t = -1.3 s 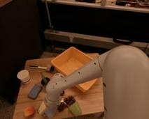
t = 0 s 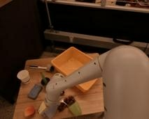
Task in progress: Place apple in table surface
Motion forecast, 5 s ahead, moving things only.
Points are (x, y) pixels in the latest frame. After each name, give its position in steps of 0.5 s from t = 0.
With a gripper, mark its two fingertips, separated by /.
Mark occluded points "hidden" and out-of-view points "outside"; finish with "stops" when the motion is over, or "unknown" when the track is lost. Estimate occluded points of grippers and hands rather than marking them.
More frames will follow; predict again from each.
robot's right gripper: (41, 112)/(57, 103) (41, 112)/(57, 103) (41, 112)/(57, 103) (39, 105)/(55, 97) (33, 99)/(50, 91) (21, 109)/(40, 97) (18, 111)/(36, 99) (18, 117)/(36, 104) outside/(35, 106) (21, 118)/(32, 108) (28, 112)/(29, 111)

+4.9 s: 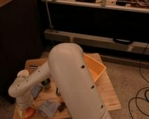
red-orange apple: (29, 112) (33, 101) (41, 89) (56, 75) (74, 71) (90, 75) (99, 83) (100, 90) (98, 93) (99, 94) (99, 96)
robot's right gripper: (26, 114)/(29, 111) (29, 105)/(30, 104) (41, 88)/(42, 87) (57, 75)/(58, 75) (75, 70)/(76, 70) (92, 74)/(93, 75) (103, 83)/(104, 84) (101, 91)/(102, 91) (99, 93)/(104, 95) (93, 91)/(106, 95) (93, 91)/(106, 95)

